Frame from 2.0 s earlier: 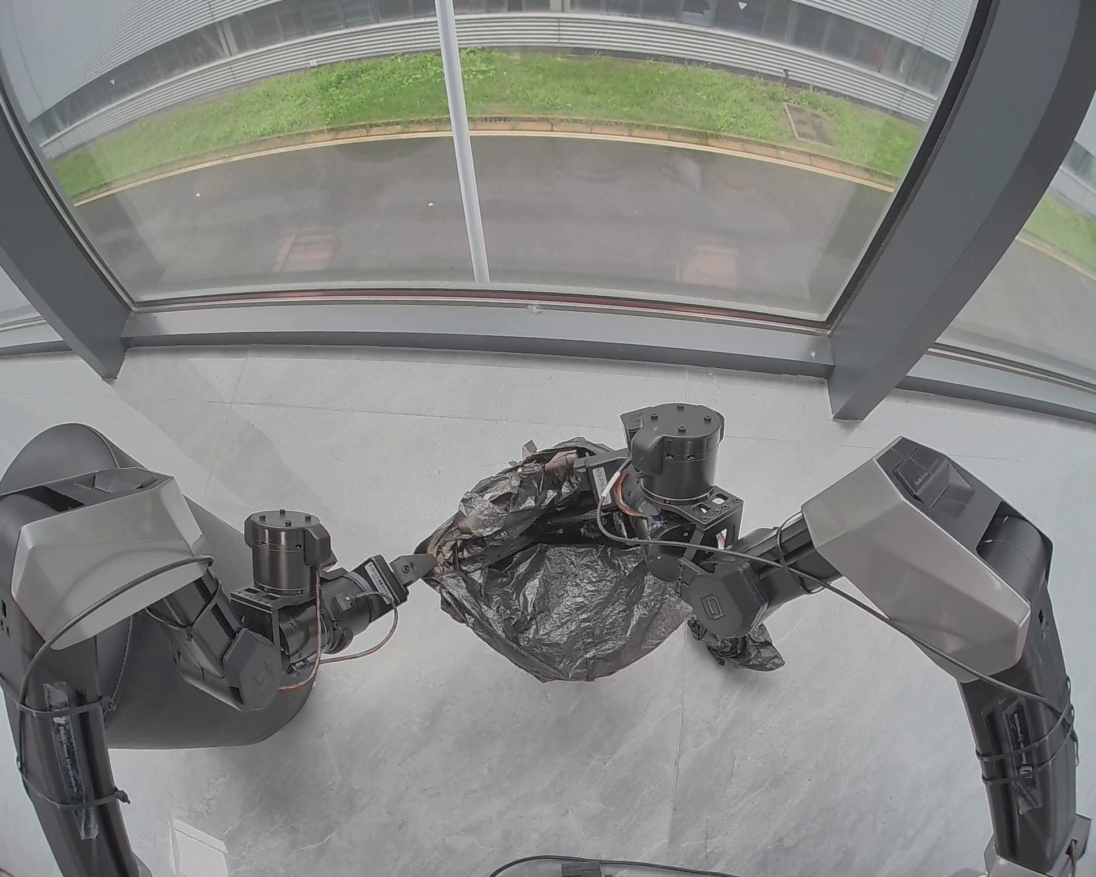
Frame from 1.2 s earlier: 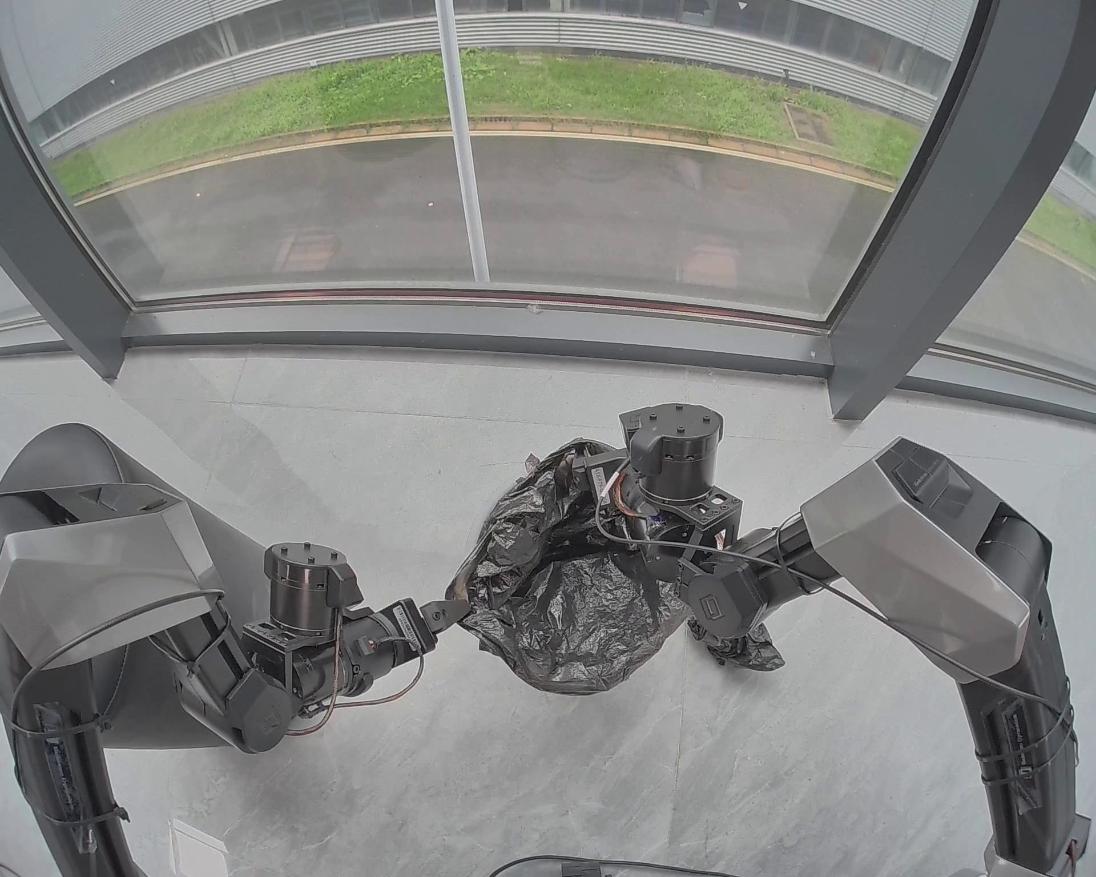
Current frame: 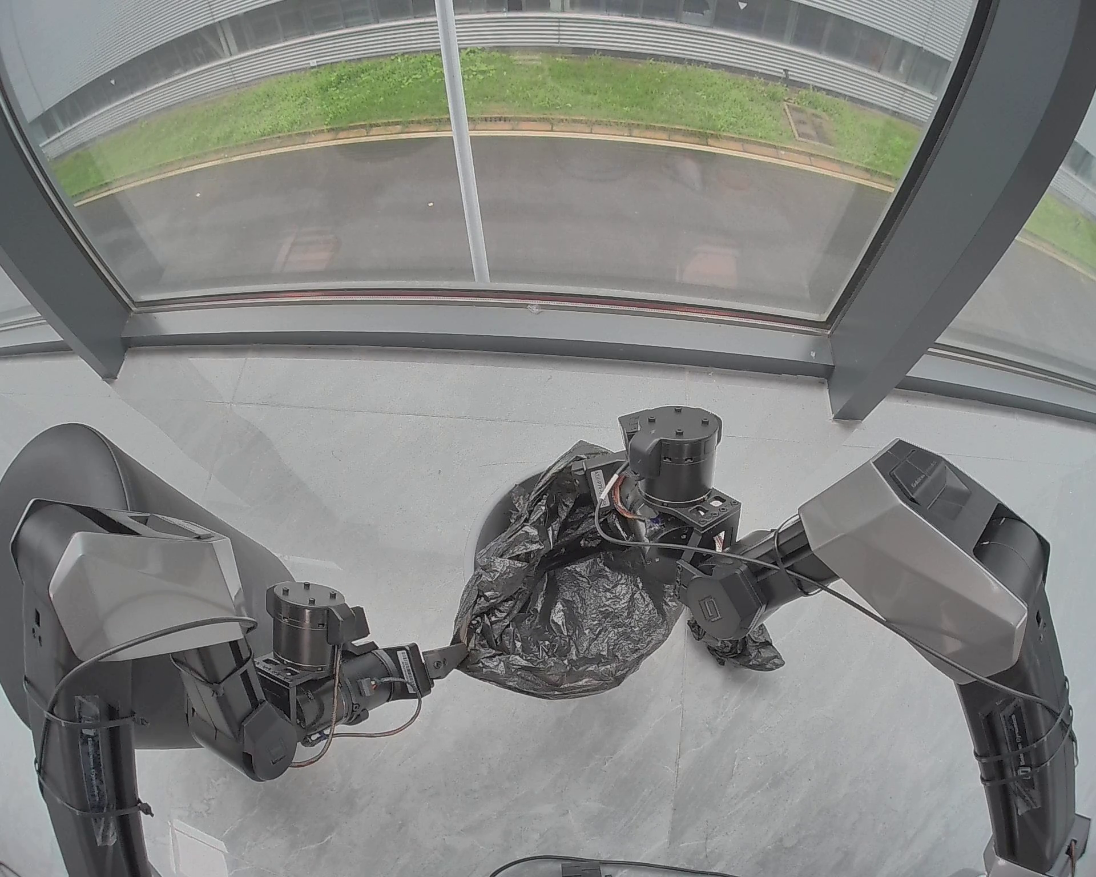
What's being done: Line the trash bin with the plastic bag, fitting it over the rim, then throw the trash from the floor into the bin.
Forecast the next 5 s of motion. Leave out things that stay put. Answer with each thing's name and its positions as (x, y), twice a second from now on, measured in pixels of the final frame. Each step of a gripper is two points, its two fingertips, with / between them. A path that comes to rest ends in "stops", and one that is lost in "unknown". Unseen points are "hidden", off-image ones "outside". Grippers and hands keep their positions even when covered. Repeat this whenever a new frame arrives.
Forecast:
robot's left gripper: (395, 661)/(463, 652) (394, 655)/(461, 652) (394, 609)/(460, 602) (390, 601)/(452, 587) (397, 617)/(458, 604) (396, 627)/(458, 614) (397, 645)/(462, 632) (335, 587)/(402, 570) (238, 519)/(287, 498) (231, 522)/(280, 499) (233, 528)/(282, 504)
robot's right gripper: (586, 447)/(671, 424) (587, 447)/(672, 425) (586, 448)/(672, 426) (585, 446)/(671, 424) (587, 446)/(673, 425) (587, 455)/(673, 431) (591, 461)/(678, 428) (588, 450)/(675, 419) (577, 476)/(664, 443) (594, 442)/(677, 417) (592, 417)/(673, 396)

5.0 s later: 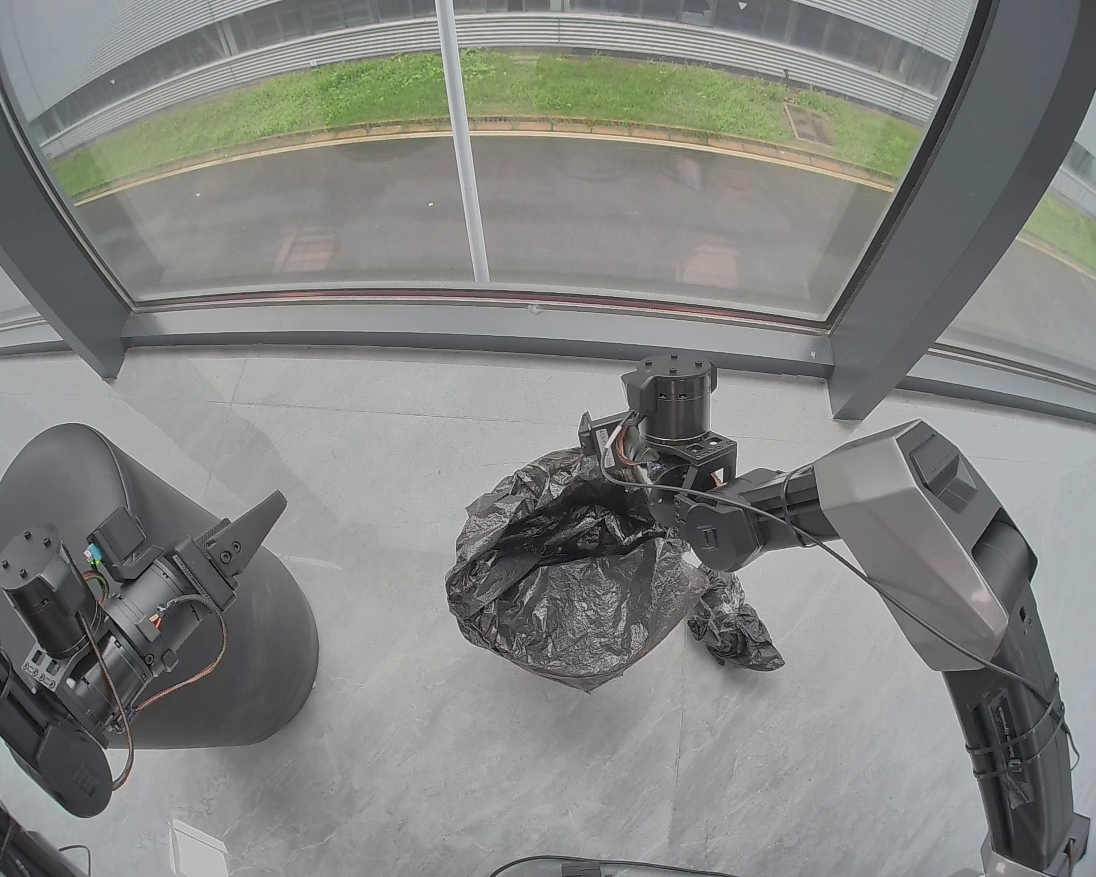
robot's left gripper: (233, 528)/(282, 504) (239, 535)/(287, 510) (237, 536)/(285, 510) (237, 538)/(284, 512) (239, 542)/(286, 513) (242, 545)/(289, 517) (245, 549)/(292, 521) stops
robot's right gripper: (592, 417)/(673, 396) (612, 418)/(691, 401) (543, 474)/(633, 446) (520, 555)/(604, 521) (531, 595)/(610, 561) (551, 605)/(626, 573) (555, 598)/(629, 568) (527, 571)/(611, 541) (511, 551)/(600, 522) (494, 563)/(583, 531) (489, 570)/(578, 539)

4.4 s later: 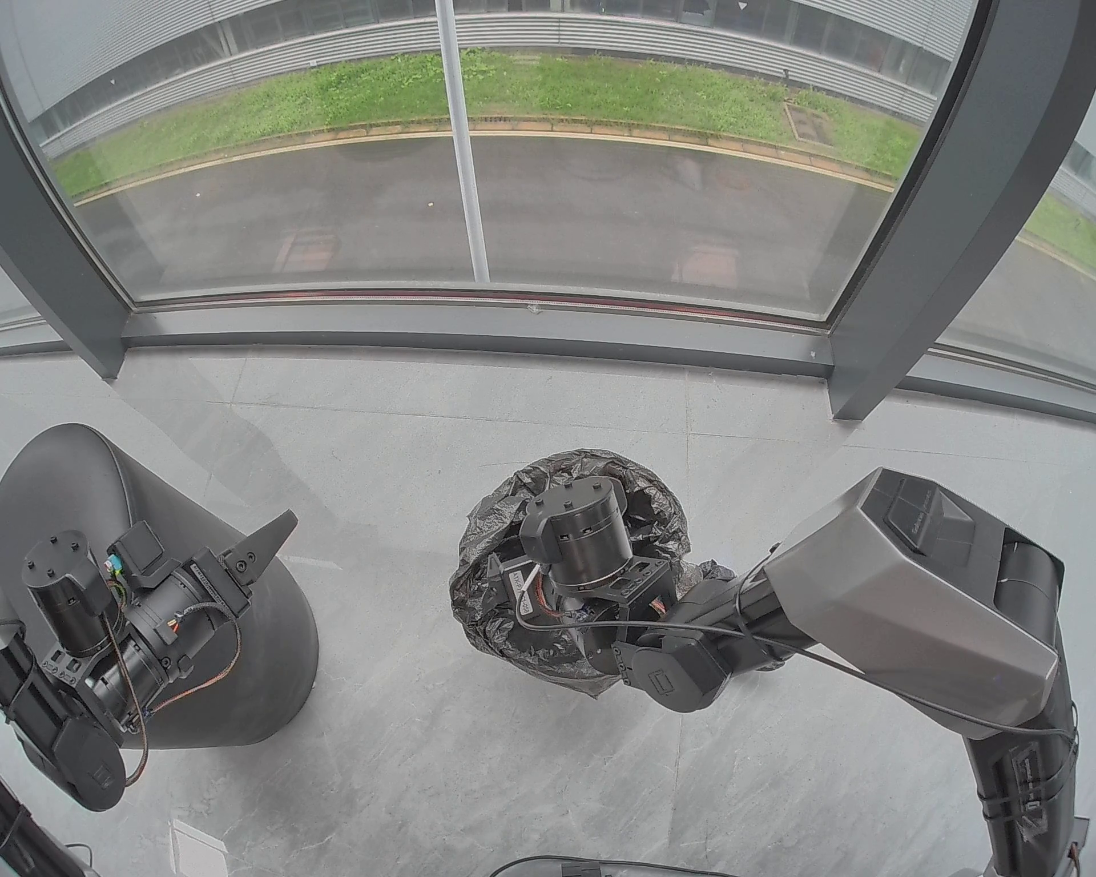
robot's left gripper: (246, 551)/(293, 522) (247, 553)/(295, 525) (248, 555)/(296, 526) (252, 560)/(300, 532) (255, 565)/(304, 537) (256, 566)/(305, 538) (256, 565)/(304, 537) (254, 564)/(303, 536) (254, 567)/(303, 539) (258, 575)/(308, 549) (248, 603)/(317, 593)
robot's right gripper: (498, 559)/(588, 528) (490, 570)/(579, 538) (494, 569)/(580, 539) (506, 567)/(588, 540) (515, 575)/(593, 550) (520, 579)/(599, 554) (543, 559)/(632, 530) (627, 544)/(720, 522) (695, 527)/(781, 513) (755, 561)/(827, 535) (710, 565)/(776, 545)

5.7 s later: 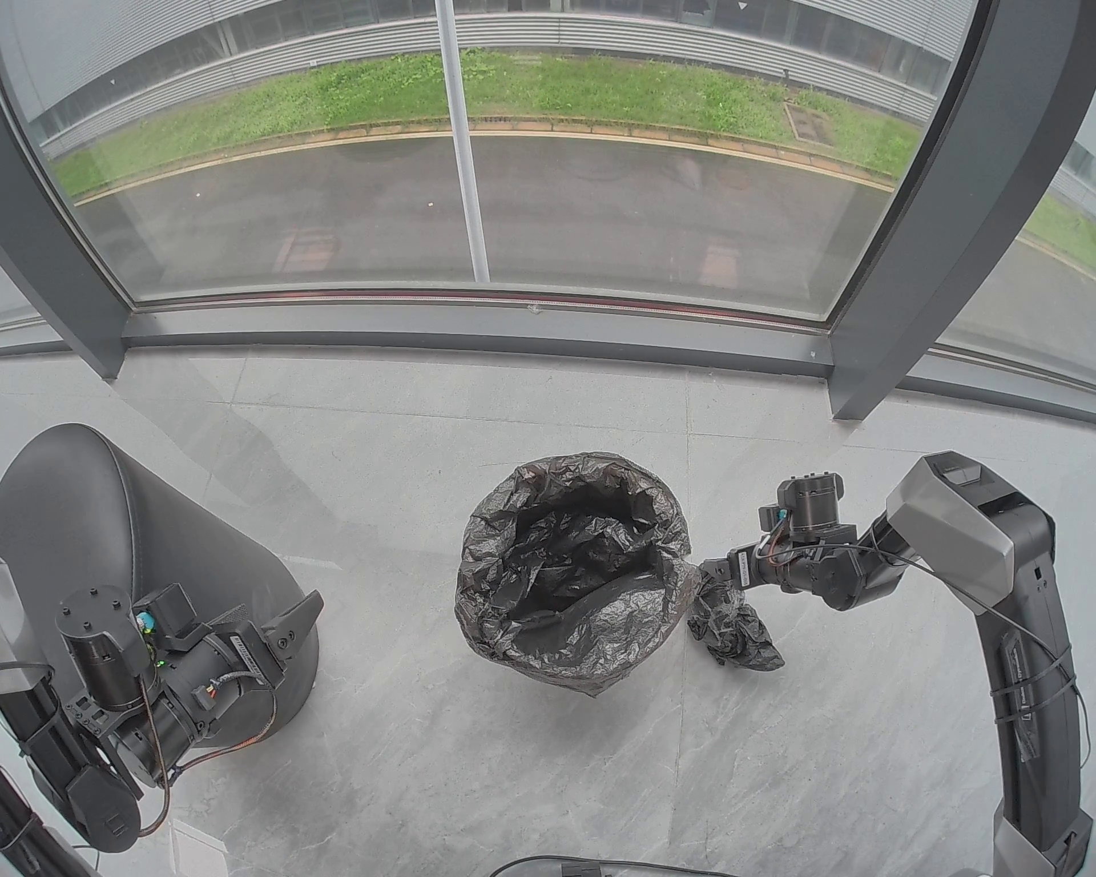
crumpled plastic trash bundle: (731, 618) (731, 618) (731, 618) (735, 617) (737, 609) (733, 601) (733, 601) (735, 600) (739, 599) (744, 594) (760, 559)
robot's right gripper: (708, 565)/(767, 549) (678, 565)/(736, 544) (674, 566)/(732, 545) (681, 570)/(722, 555) (706, 553)/(708, 552) (737, 495)/(740, 494) (734, 522)/(753, 516) (694, 553)/(755, 530) (695, 573)/(754, 548) (722, 563)/(726, 561) (736, 541)/(739, 539)

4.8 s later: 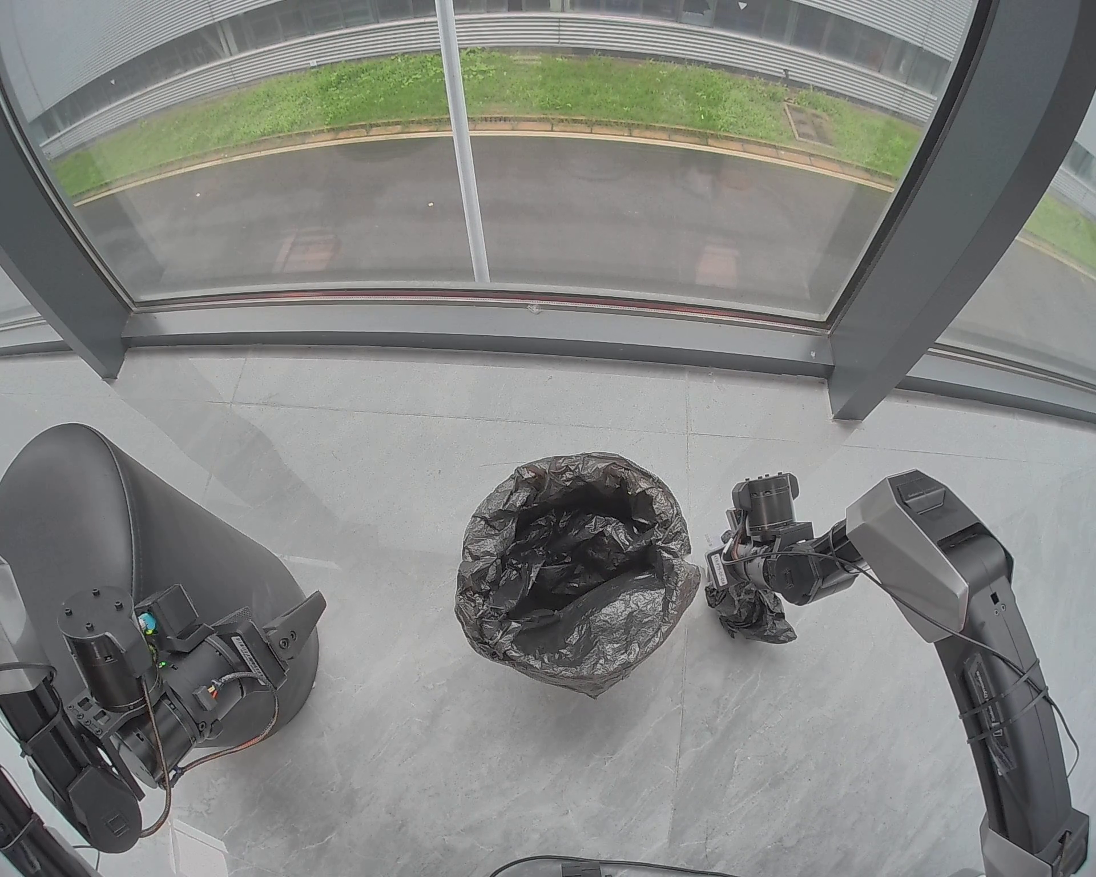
crumpled plastic trash bundle: (748, 588) (778, 517) (770, 450) (675, 409) (609, 468) (583, 515) (576, 540) (568, 565) stops
robot's left gripper: (254, 617)/(322, 603) (253, 616)/(321, 602) (246, 608)/(314, 594) (243, 605)/(310, 590) (242, 603)/(309, 588) (242, 603)/(309, 588) (243, 604)/(310, 589) (240, 596)/(309, 582) (308, 553)/(395, 551) (456, 540)/(556, 549) (510, 532)/(600, 519)
robot's right gripper: (728, 553)/(732, 552) (763, 495)/(767, 493) (778, 388)/(784, 387) (695, 328)/(702, 329) (597, 434)/(604, 433) (587, 463)/(593, 461) (536, 481)/(636, 460) (546, 456)/(652, 440) (606, 351)/(715, 358) (654, 298)/(760, 316) (670, 283)/(774, 304)

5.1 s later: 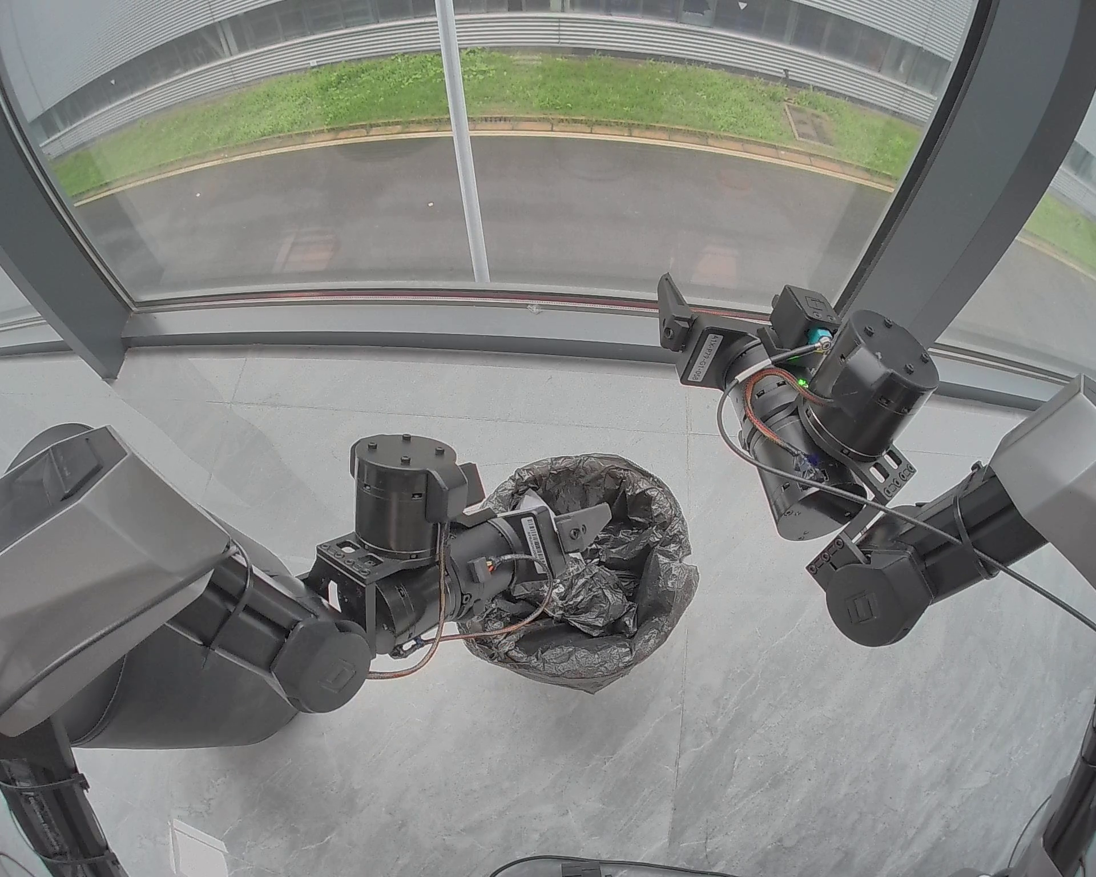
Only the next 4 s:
robot's left gripper: (518, 532)/(604, 516) (514, 541)/(595, 522) (456, 501)/(538, 474) (343, 481)/(411, 442) (290, 479)/(343, 433) (270, 474)/(320, 427) stops
robot's right gripper: (671, 282)/(775, 304) (671, 288)/(774, 308) (611, 378)/(710, 379) (536, 424)/(628, 409) (495, 470)/(585, 449) (512, 516)/(602, 488) (510, 523)/(601, 493) (525, 532)/(577, 515) (541, 531)/(545, 529)

